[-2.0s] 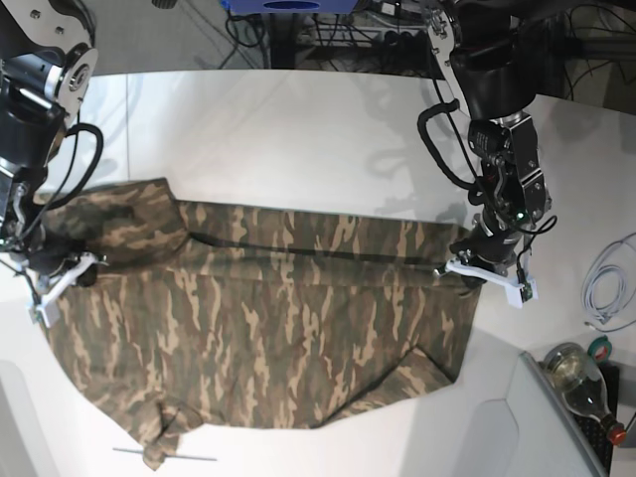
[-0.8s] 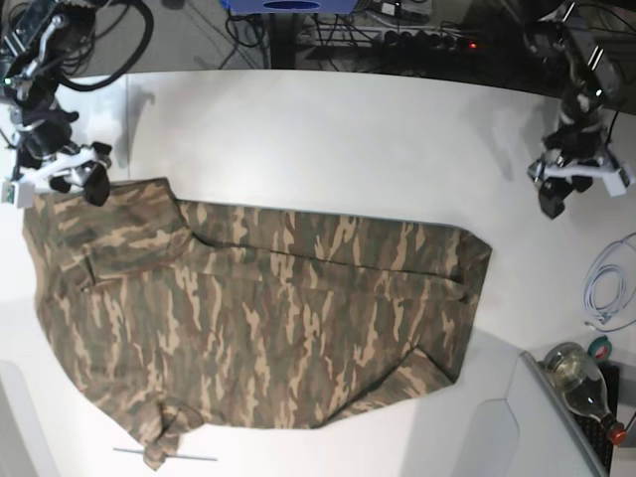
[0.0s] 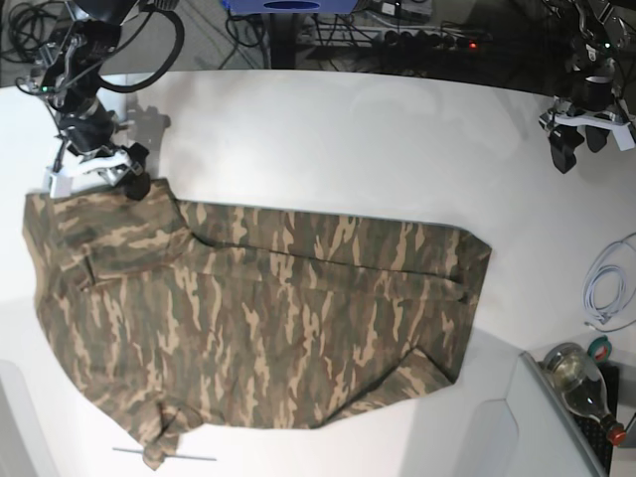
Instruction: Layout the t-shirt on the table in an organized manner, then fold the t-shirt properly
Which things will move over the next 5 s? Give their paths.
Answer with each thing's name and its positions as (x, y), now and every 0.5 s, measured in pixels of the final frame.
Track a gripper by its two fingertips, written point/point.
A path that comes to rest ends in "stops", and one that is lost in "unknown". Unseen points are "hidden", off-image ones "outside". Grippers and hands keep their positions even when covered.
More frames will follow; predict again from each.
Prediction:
robot's left gripper: (592, 151)/(565, 168) (592, 150)/(565, 168) (591, 152)/(563, 170) (591, 152)/(564, 170) (592, 151)/(564, 169) (592, 151)/(565, 169) (593, 146)/(566, 164) (593, 146)/(566, 164) (591, 146)/(563, 164) (584, 132)/(553, 146) (587, 176)/(548, 183)
robot's right gripper: (132, 200)/(111, 181) (118, 195)/(113, 191) (105, 217)/(104, 216) (129, 191)/(106, 173) (121, 214)/(99, 192) (92, 203)/(74, 178) (98, 221)/(81, 195) (98, 202)/(97, 201) (100, 280)/(99, 279) (112, 353)/(110, 352) (237, 335)/(195, 351)

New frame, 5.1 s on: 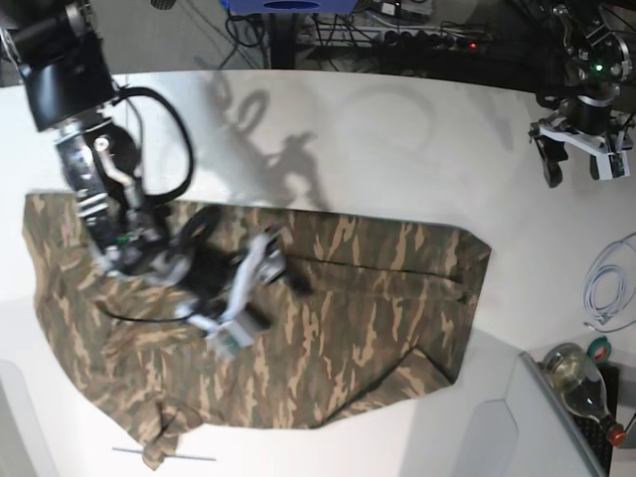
robot's left gripper: (596, 174)/(557, 182) outside/(612, 164) (545, 280)/(501, 275) (494, 288)/(475, 302) (478, 279)/(460, 293) (488, 282)/(471, 297) (479, 298)/(475, 301) (476, 313)/(475, 314) (448, 346)/(446, 347) (448, 335)/(447, 336) (442, 325)/(433, 331)
robot's right gripper: (306, 300)/(268, 326) (436, 267)/(404, 296) (277, 281)/(236, 293) (218, 254)/(179, 264) (217, 245)/(178, 254) (217, 250)/(178, 260) (217, 250)/(178, 260) (216, 250)/(178, 260) (216, 257)/(177, 267) stops

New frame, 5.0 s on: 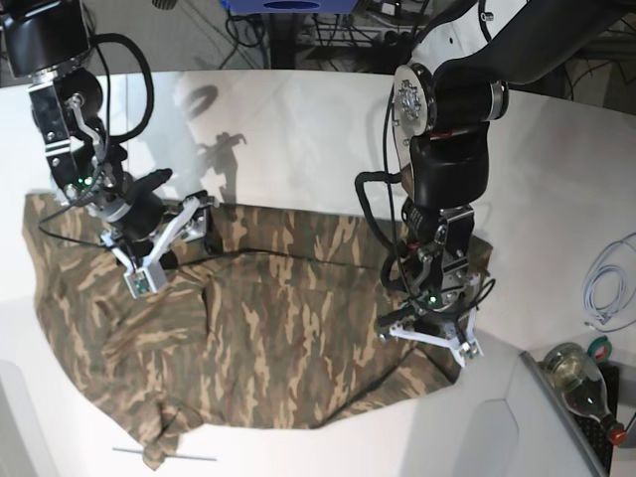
camouflage t-shirt: (247, 312) (247, 312) (247, 312) (248, 311) (284, 295) (285, 296) (287, 294) (290, 292) stops
robot's left gripper: (442, 325)/(433, 331) (516, 280)/(477, 287) (500, 267)/(466, 267) (483, 255)/(481, 255) (510, 231)/(509, 232) (524, 210)/(523, 211) (538, 192)/(536, 193) (558, 182)/(532, 196) (532, 211)/(503, 224) (540, 192)/(528, 199) (603, 157)/(594, 166)
robot's right gripper: (215, 260)/(176, 270) (216, 251)/(178, 261) (217, 246)/(179, 255) (217, 243)/(179, 252) (217, 250)/(179, 260) (199, 252)/(166, 249) (183, 253)/(159, 248) (184, 250)/(160, 245) (187, 238)/(160, 234) (185, 235)/(158, 231) (160, 251)/(131, 247)

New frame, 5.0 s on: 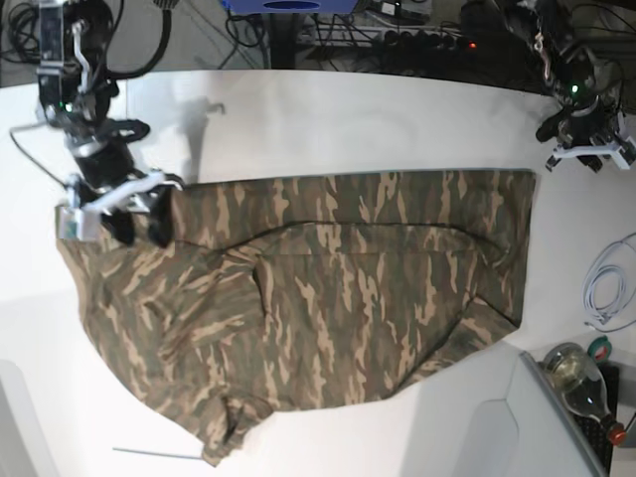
camouflage t-shirt: (291, 291) (291, 291) (291, 291) (291, 291) (292, 286) (293, 261) (295, 236) (296, 217) (297, 211) stops
robot's left gripper: (603, 157)/(594, 166) (563, 121)/(545, 145) (543, 161)/(523, 183) (518, 191)/(499, 210) (513, 192)/(503, 203) (509, 192)/(508, 193) (523, 154)/(522, 155) (530, 150)/(529, 150) (538, 140)/(527, 147) (633, 146)/(609, 173) (634, 163)/(634, 163)
robot's right gripper: (160, 251)/(131, 247) (116, 220)/(99, 206) (114, 215)/(92, 198) (76, 220)/(60, 197) (76, 236)/(68, 208) (80, 210)/(80, 209) (76, 152)/(76, 151) (75, 108)/(75, 108) (79, 123)/(66, 101) (23, 206)/(4, 183) (80, 289)/(52, 275)

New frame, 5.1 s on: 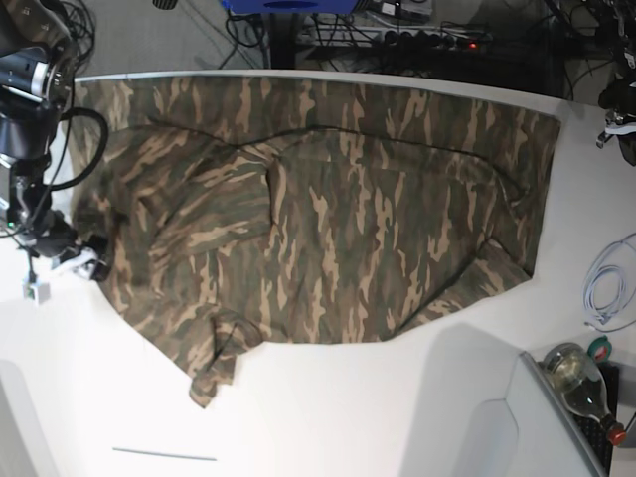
camouflage t-shirt: (298, 209) (301, 208) (306, 208) (316, 208) stops
robot's left gripper: (634, 161)/(634, 161) (634, 163)/(634, 163) (618, 160)/(618, 160) (620, 161)/(620, 161) (621, 157)/(621, 158) (621, 152)/(620, 152) (620, 150)/(620, 150) (615, 153)/(615, 153) (541, 210)/(522, 231) (541, 240)/(516, 256) (513, 253)/(487, 266)
robot's right gripper: (97, 282)/(69, 269) (96, 270)/(95, 269) (127, 251)/(126, 251) (169, 183)/(148, 182) (133, 267)/(104, 259) (145, 259)/(117, 249) (171, 259)/(141, 253) (154, 260)/(153, 260) (156, 260)/(155, 259) (148, 257)/(147, 256) (147, 256)/(147, 256)

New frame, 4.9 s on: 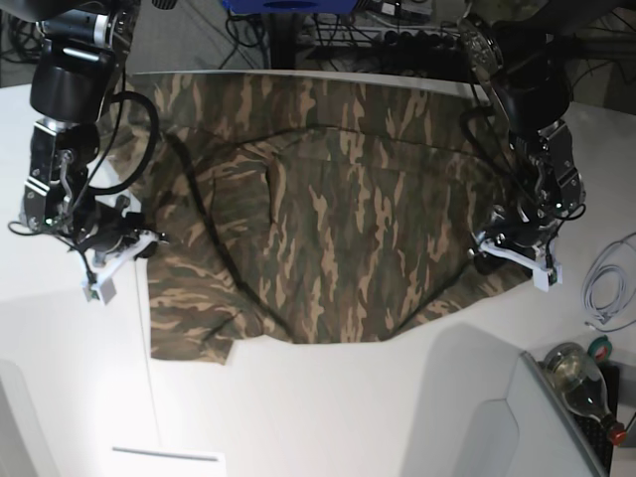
camouflage t-shirt: (315, 209) (315, 209) (315, 209) (315, 209) (315, 209) (311, 198) (308, 192) (304, 189) (299, 185) (296, 179) (296, 168)
robot's left gripper: (511, 257)/(485, 270) (518, 256)/(494, 272) (511, 265)/(487, 281) (493, 271)/(488, 275) (494, 278)/(493, 279) (537, 281)/(536, 282) (542, 265)/(541, 265) (540, 267)/(539, 267) (541, 261)/(540, 261) (539, 229)/(538, 229) (553, 192)/(551, 192)
robot's right gripper: (148, 256)/(148, 256) (147, 256)/(146, 256) (147, 257)/(146, 256) (147, 257)/(146, 256) (148, 259)/(148, 259) (129, 285)/(128, 285) (121, 315)/(120, 315) (120, 335)/(119, 336) (115, 332)/(115, 332) (88, 286)/(87, 286) (99, 211)/(99, 211)

